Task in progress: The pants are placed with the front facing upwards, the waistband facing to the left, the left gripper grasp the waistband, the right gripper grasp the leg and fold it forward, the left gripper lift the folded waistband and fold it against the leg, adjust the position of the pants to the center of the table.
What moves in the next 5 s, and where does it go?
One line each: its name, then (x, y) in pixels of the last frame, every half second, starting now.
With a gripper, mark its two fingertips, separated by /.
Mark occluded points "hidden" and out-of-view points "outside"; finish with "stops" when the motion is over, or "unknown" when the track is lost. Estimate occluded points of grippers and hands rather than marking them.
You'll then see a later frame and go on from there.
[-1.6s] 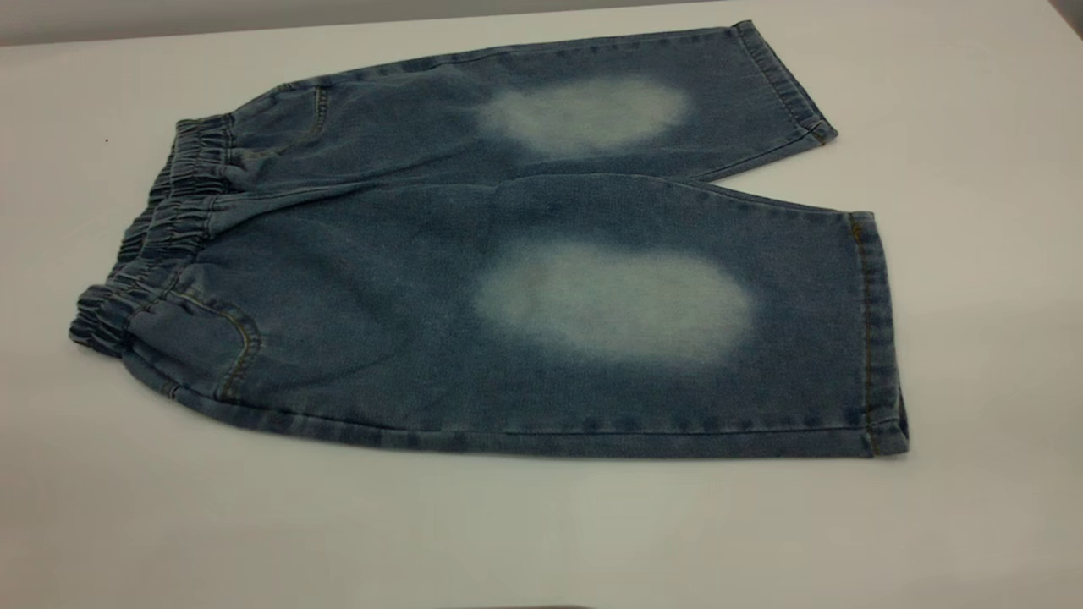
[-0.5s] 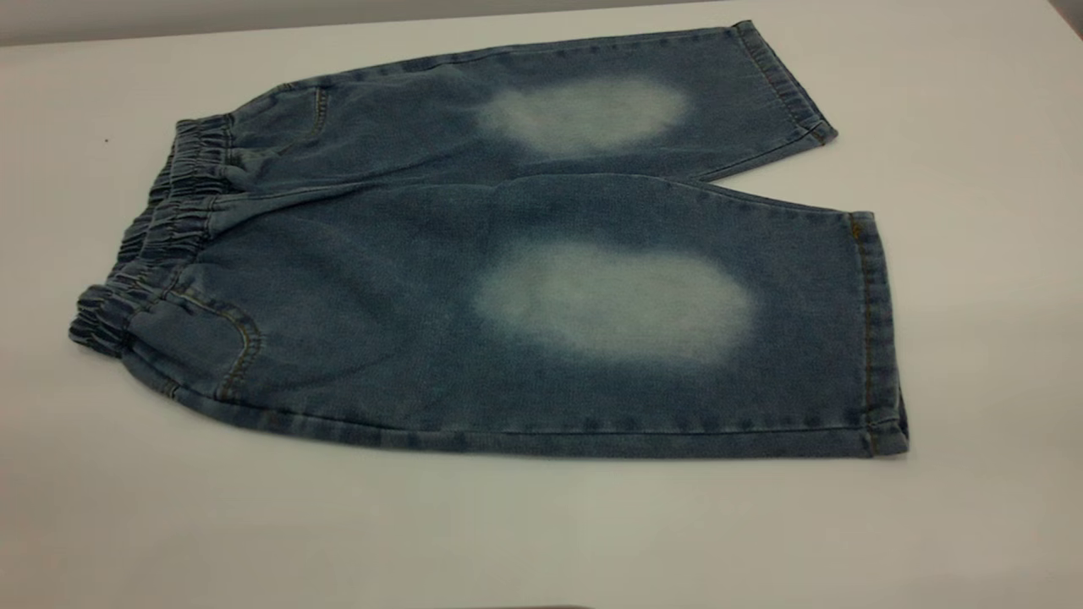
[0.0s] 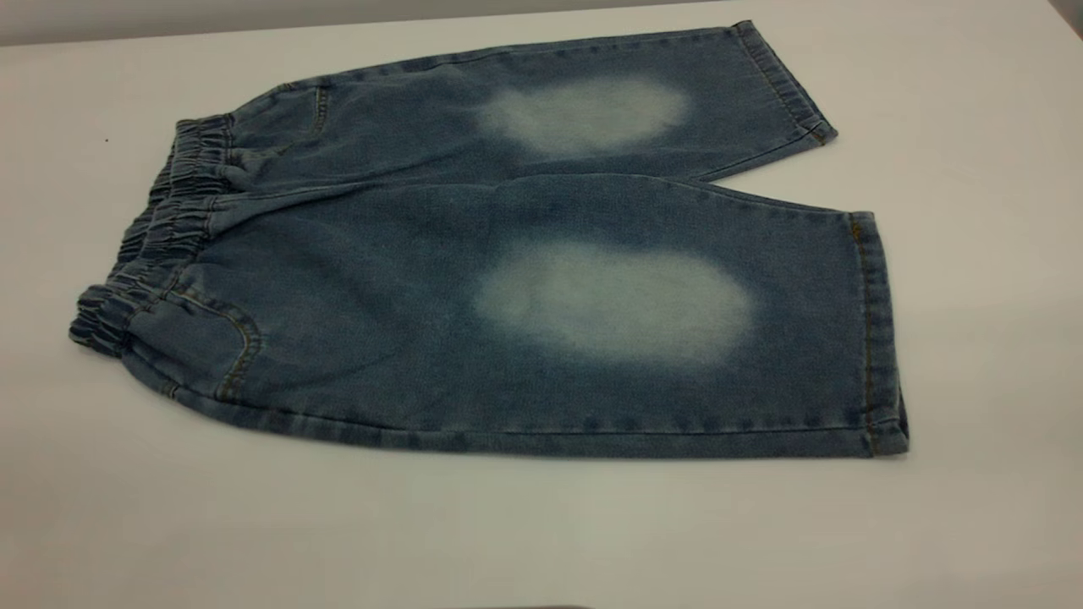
blue denim pants: (514, 257) (514, 257) (514, 257) (514, 257) (514, 257) (514, 257) (515, 257) (515, 257) (508, 258) (497, 259) (489, 261)
left gripper: outside outside outside outside (24, 206)/(8, 178) (94, 270)/(78, 248) (127, 336)/(118, 308) (130, 340)/(128, 322) (115, 324)/(115, 312) (77, 262)/(79, 251) (49, 215)/(52, 205)

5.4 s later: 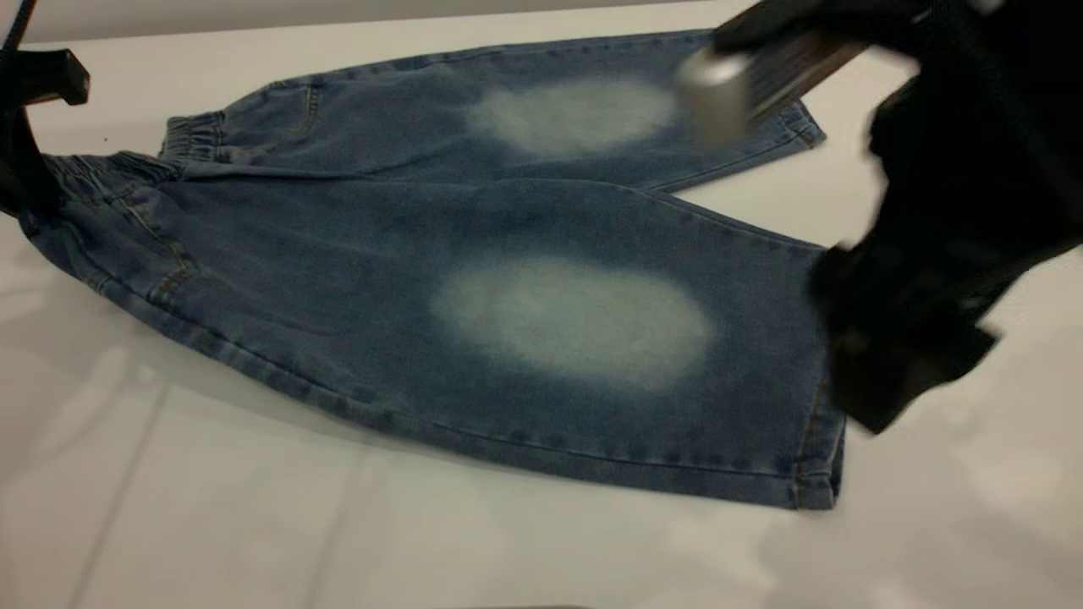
blue denim pants: (489, 261) (489, 261) (489, 261) (489, 261) (489, 261) (485, 261) (476, 236) (469, 193) (462, 145) (448, 127) (430, 119)
left gripper: (49, 215)/(52, 205) (49, 217)/(52, 206) (48, 217)/(52, 207) (48, 218)/(51, 208) (47, 218)/(51, 208) (47, 218)/(51, 208) (47, 218)/(51, 208) (74, 142)/(76, 131) (108, 41)/(110, 29) (136, 28)/(138, 17) (127, 37)/(128, 27)
right gripper: (855, 414)/(822, 296) (800, 504)/(795, 416) (784, 504)/(790, 425) (769, 504)/(785, 434) (753, 504)/(780, 443) (746, 491)/(762, 466) (751, 414)/(760, 400) (729, 259)/(734, 246) (697, 88)/(697, 74) (694, 22)/(694, 9) (685, 16)/(686, 4)

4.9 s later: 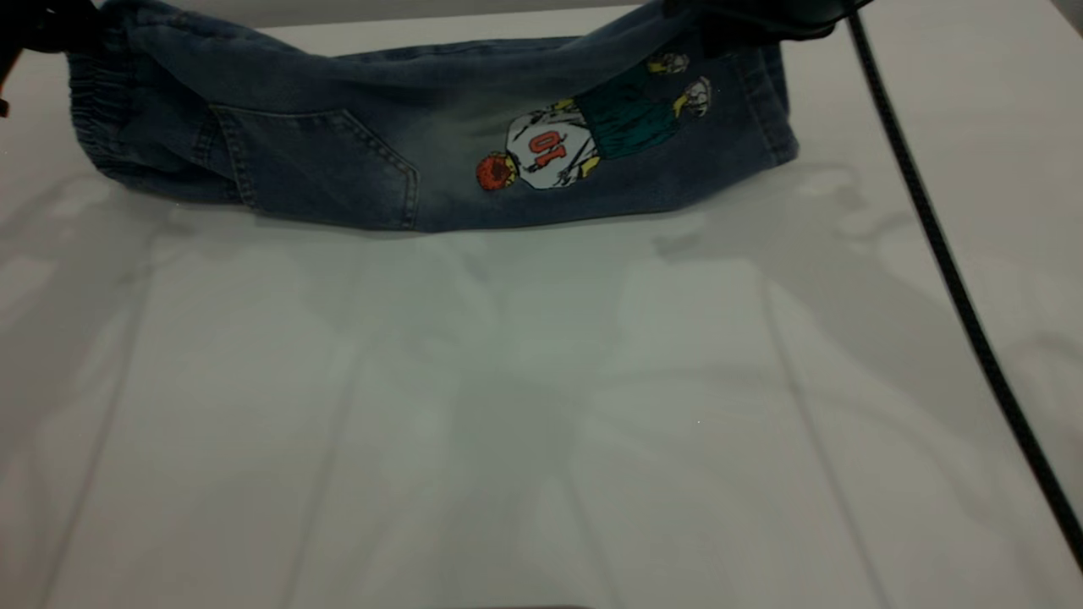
blue denim pants: (431, 122) (424, 106) (436, 98) (410, 100) (416, 102) (416, 102) (416, 102) (416, 102) (416, 102) (432, 100) (457, 96)
left gripper: (124, 37)/(125, 27) (142, 41)/(144, 31) (147, 81)/(149, 71) (147, 38)/(151, 25) (146, 65)/(156, 52) (66, 55)/(121, 49) (41, 77)/(82, 49) (47, 119)/(42, 50) (69, 111)/(101, 74) (114, 103)/(148, 86) (173, 100)/(178, 90)
right gripper: (687, 17)/(687, 5) (678, 9)/(681, 0) (702, 22)/(702, 10) (694, 21)/(695, 7) (694, 47)/(692, 15) outside outside outside outside outside outside

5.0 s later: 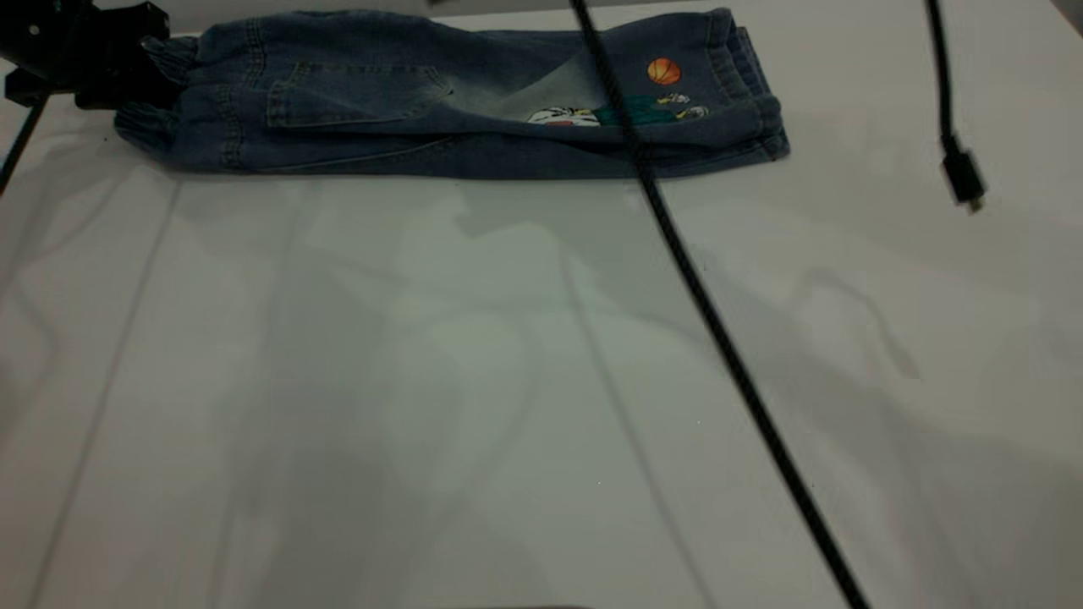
blue denim pants: (457, 96) (459, 92) (475, 86) (509, 85) (534, 92) (561, 93) (571, 93) (579, 95) (593, 99) (607, 102) (606, 112)
right gripper: outside outside (482, 129)/(500, 119) (477, 156)/(498, 147) outside (678, 141)/(758, 129) (665, 123)/(746, 111) outside outside outside outside

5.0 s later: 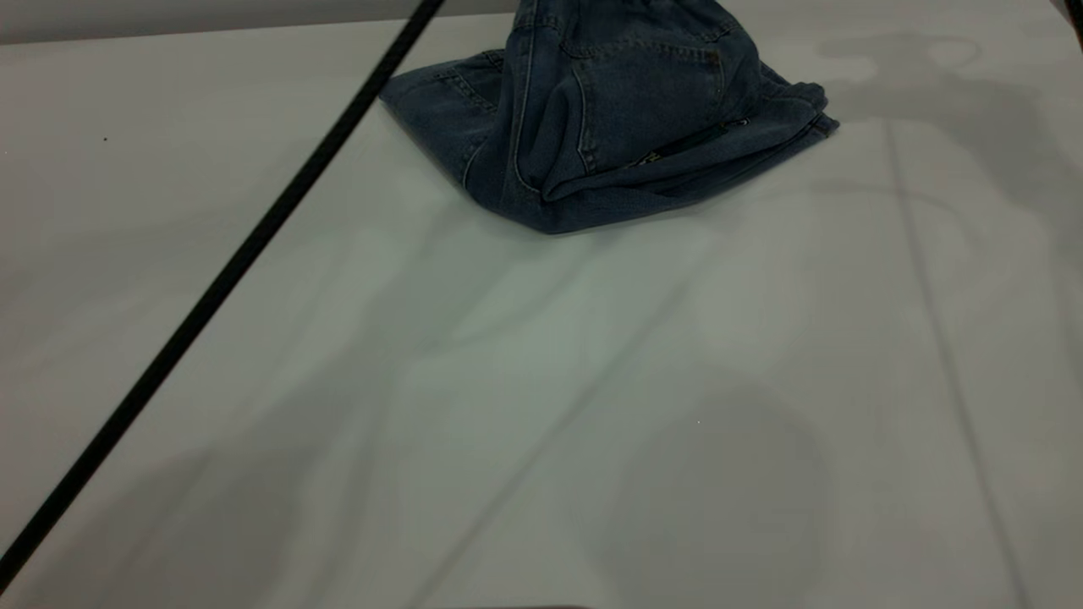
blue denim pants: (606, 112) (606, 111) (609, 107) (609, 110) (609, 112) (597, 130) (579, 155) (561, 180) stops
left gripper: outside outside (552, 77)/(566, 70) (584, 108)/(599, 98) (616, 139)/(632, 126) outside outside outside outside outside outside

